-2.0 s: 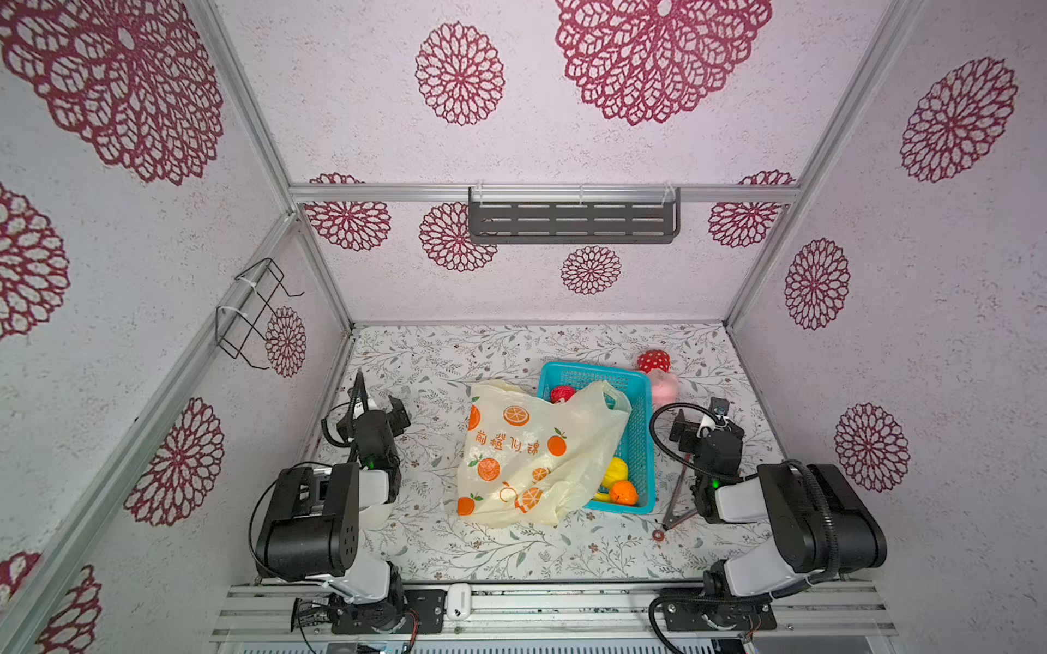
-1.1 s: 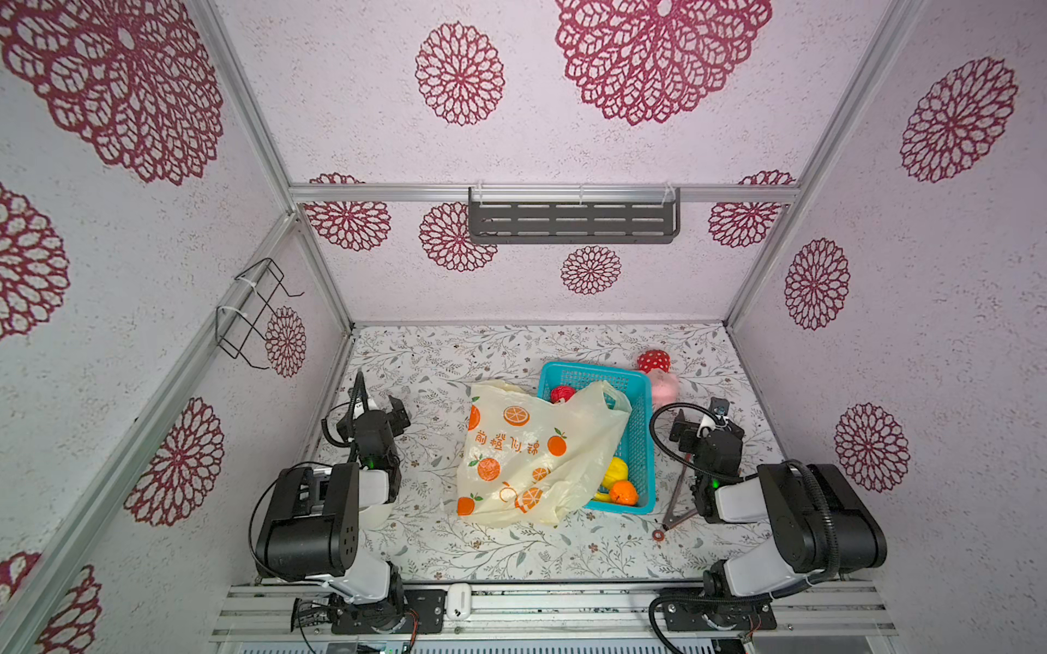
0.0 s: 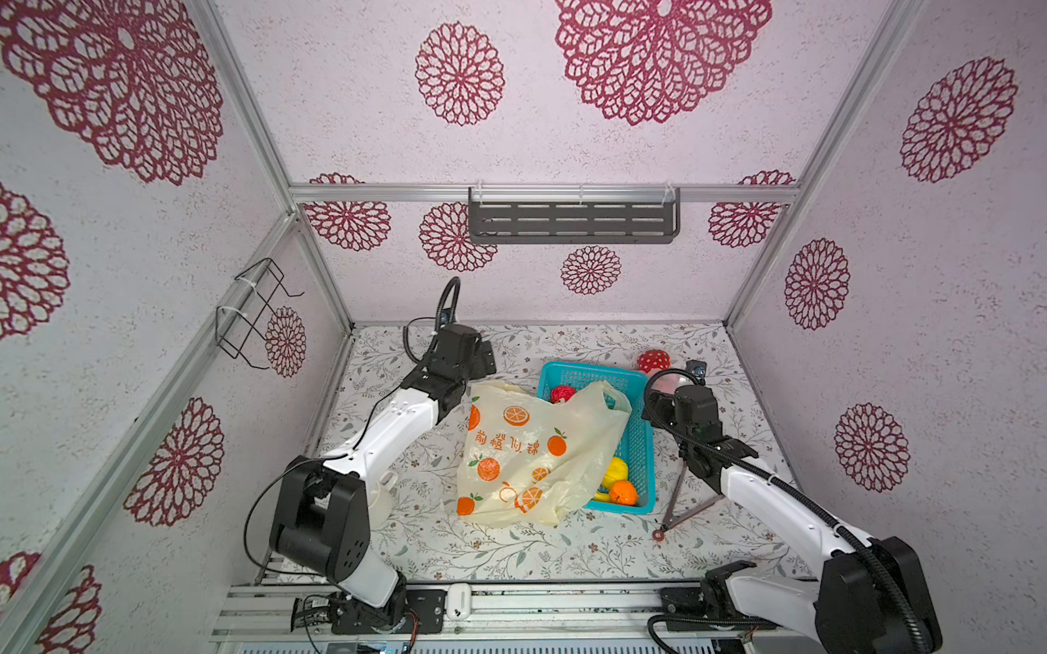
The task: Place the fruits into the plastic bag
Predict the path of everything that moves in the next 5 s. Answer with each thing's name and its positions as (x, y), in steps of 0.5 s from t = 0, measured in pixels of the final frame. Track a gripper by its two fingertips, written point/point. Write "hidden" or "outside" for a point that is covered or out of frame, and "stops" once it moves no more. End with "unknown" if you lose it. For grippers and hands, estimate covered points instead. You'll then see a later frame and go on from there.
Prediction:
plastic bag with orange print: (535, 450) (535, 450) (535, 450) (530, 437) (498, 403) (487, 414) (490, 416) (493, 413) (499, 392) (496, 371) (512, 353)
robot's left gripper: (443, 357)/(483, 348) (462, 364)/(499, 350) (465, 395)/(499, 380) (496, 383)/(497, 383) (479, 319)/(480, 320) (497, 353)/(499, 354) (503, 359)/(504, 360) (472, 338)/(500, 348) (426, 334)/(474, 333) (414, 367)/(462, 358) (470, 369)/(516, 366)
robot's right gripper: (651, 391)/(686, 399) (649, 393)/(686, 397) (648, 394)/(685, 398) (647, 396)/(684, 399) (630, 380)/(664, 380) (547, 393)/(570, 375) (504, 386)/(521, 364) (500, 385)/(500, 385) (521, 335)/(521, 335) (550, 333)/(550, 333) (566, 329)/(566, 329)

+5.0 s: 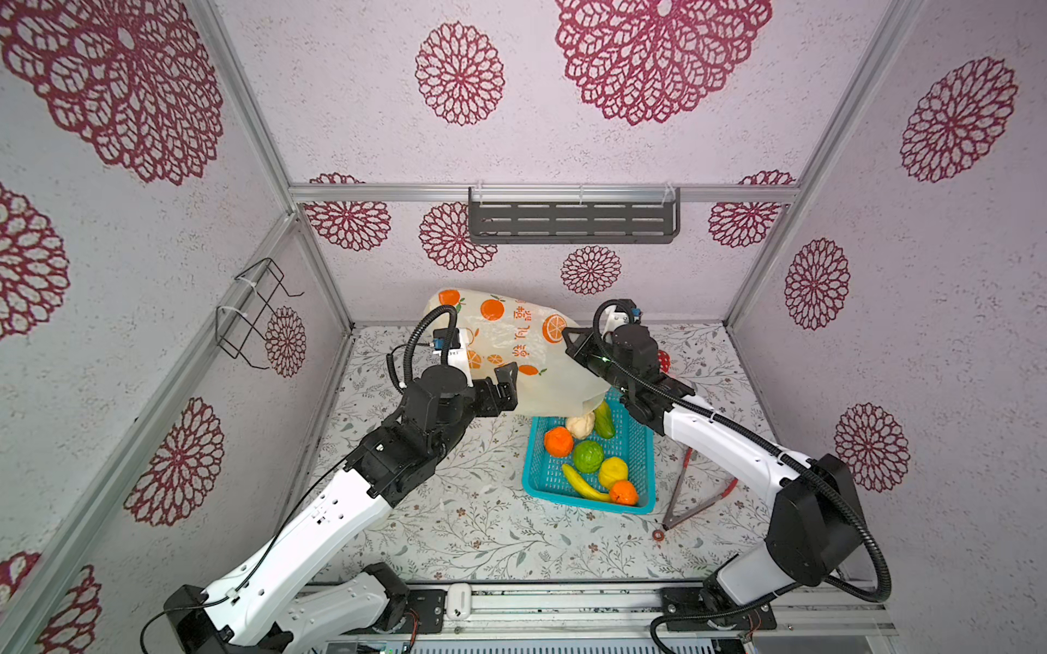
plastic bag with orange print: (512, 353) (512, 349) (509, 347) (507, 346) (510, 351) (517, 366) (494, 383) (482, 396) stops
robot's left gripper: (470, 369)/(516, 366) (497, 366)/(540, 367) (521, 362)/(566, 373) (527, 361)/(568, 376) (546, 352)/(548, 352) (531, 363)/(532, 363) (508, 383)/(509, 383) (502, 376)/(514, 379) (502, 374)/(534, 385) (490, 379)/(522, 391) (482, 396)/(513, 407)
robot's right gripper: (566, 329)/(566, 329) (567, 323)/(567, 323) (560, 323)/(560, 323) (561, 321)/(561, 321) (559, 324)/(559, 324) (559, 349)/(566, 353) (554, 366)/(575, 367) (543, 389)/(562, 388) (571, 375)/(590, 376) stops

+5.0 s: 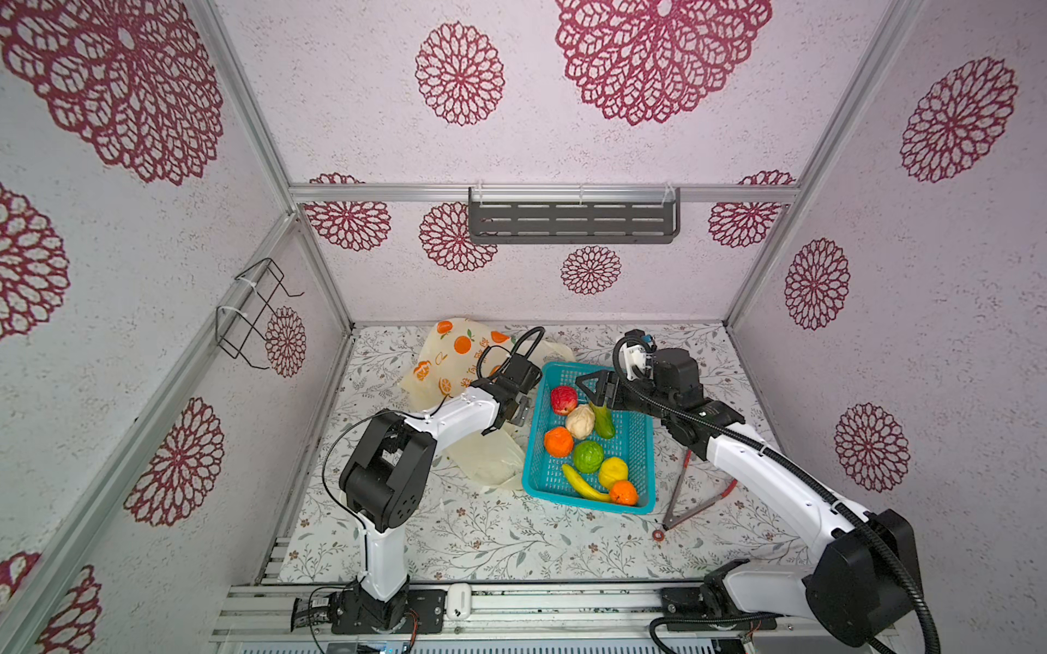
plastic bag with orange print: (478, 397) (478, 397) (475, 390) (463, 396) (460, 391) (470, 373) (488, 379) (504, 392) (508, 396) stops
robot's left gripper: (482, 396)/(513, 407) (491, 403)/(495, 405) (486, 371)/(487, 371) (445, 372)/(447, 372) (454, 350)/(455, 349) (457, 311)/(457, 310) (482, 357)/(483, 356) (484, 370)/(485, 369) (481, 383)/(481, 383) stops
robot's right gripper: (578, 379)/(597, 381) (578, 380)/(596, 381) (578, 384)/(597, 386) (550, 422)/(570, 419) (558, 415)/(580, 413) (581, 393)/(604, 393) (580, 403)/(603, 403) (565, 439)/(588, 435) (550, 440)/(575, 435) (542, 441)/(569, 436) (549, 439)/(564, 436)

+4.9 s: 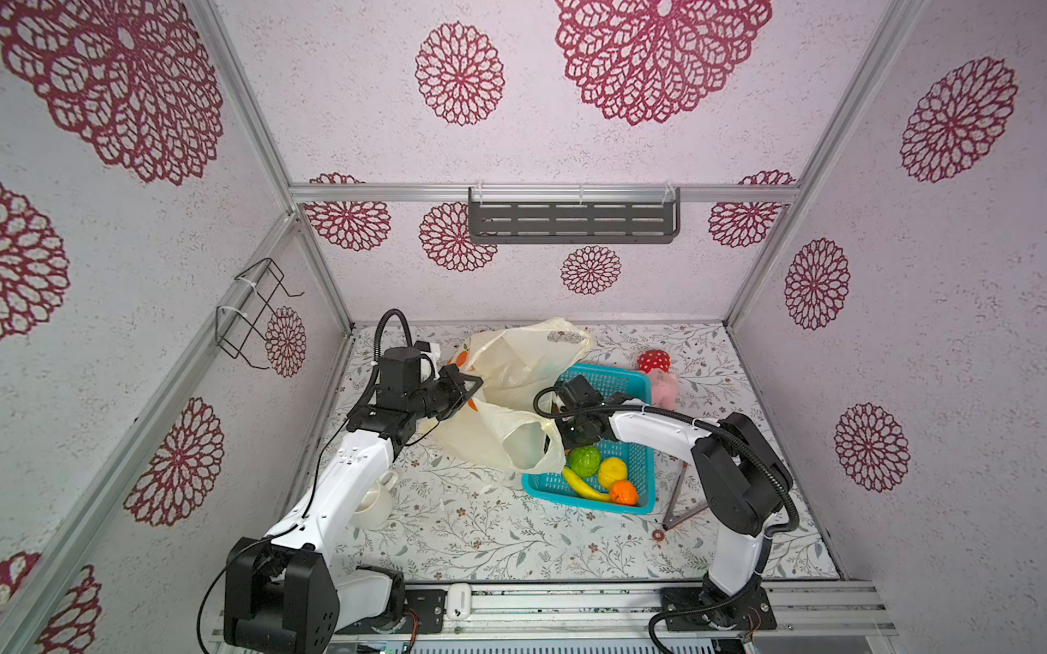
orange: hidden (564, 407) (527, 401) (507, 400) hidden hidden hidden hidden hidden hidden hidden
round green fruit: (584, 459) (580, 451) (577, 451) (576, 451) (576, 451) (576, 451) (576, 451) (576, 451) hidden (569, 432) (525, 412)
robot's right gripper: (549, 439)/(563, 436) (557, 419)/(574, 415) (517, 386)/(533, 382) (492, 403)/(515, 398) (504, 402)/(532, 395) (562, 399)/(592, 394) (567, 444)/(595, 439) (560, 448)/(589, 441) (563, 458)/(588, 451) (560, 433)/(582, 427) (513, 393)/(533, 387)

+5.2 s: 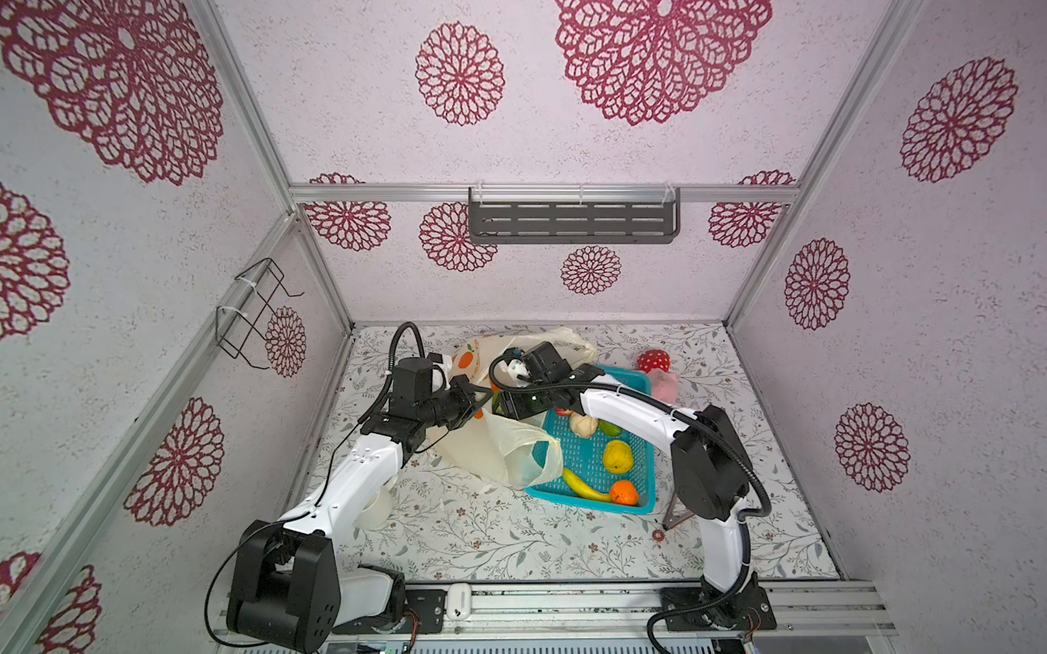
beige pear: (582, 422) (582, 422) (582, 422) (582, 422) (582, 422) (583, 420) (567, 409) (535, 398) (507, 397) (505, 403) (503, 410)
robot's right gripper: (491, 409)/(510, 403) (486, 416)/(511, 407) (531, 404)/(560, 395) (580, 417)/(608, 420) (572, 420)/(597, 425) (573, 418)/(591, 421) (575, 405)/(592, 406) (521, 395)/(535, 391) (499, 398)/(513, 396) (494, 398)/(510, 396) (495, 398)/(519, 394)

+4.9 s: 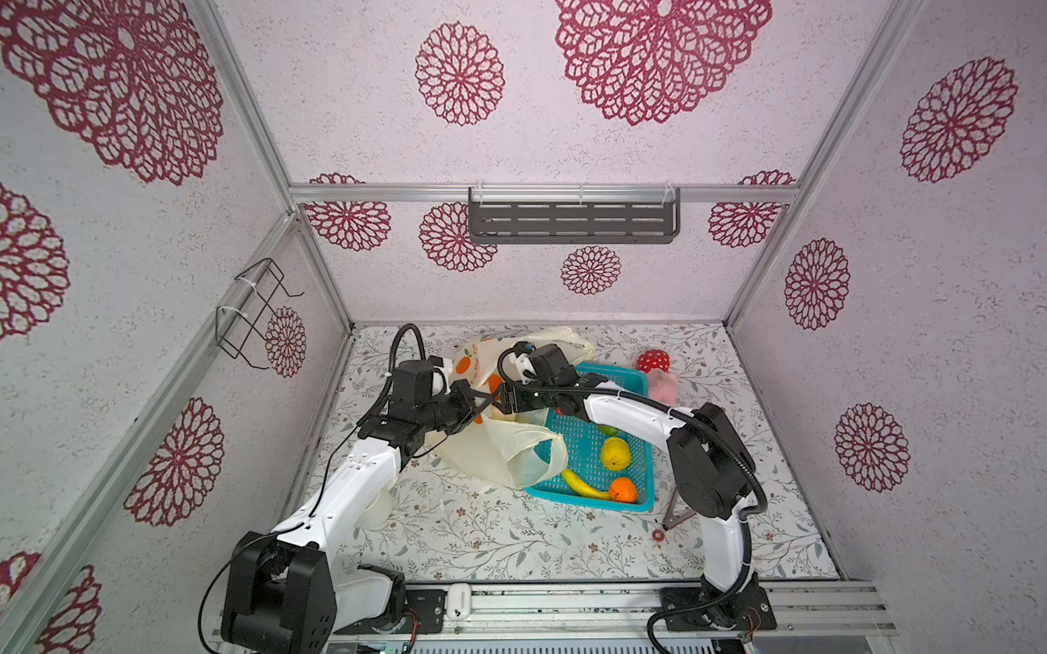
yellow lemon: (615, 453) (615, 453) (621, 454) (624, 455) (622, 455) (618, 456) (589, 435) (525, 386) (520, 408) hidden hidden
robot's right gripper: (490, 396)/(513, 392) (528, 405)/(555, 399) (612, 418)/(642, 427) (606, 421)/(637, 431) (604, 430)/(637, 437) (598, 447)/(630, 448) (599, 431)/(615, 431) (518, 377)/(532, 375) (500, 385)/(524, 385) (532, 379)/(558, 377) (602, 396)/(632, 403)

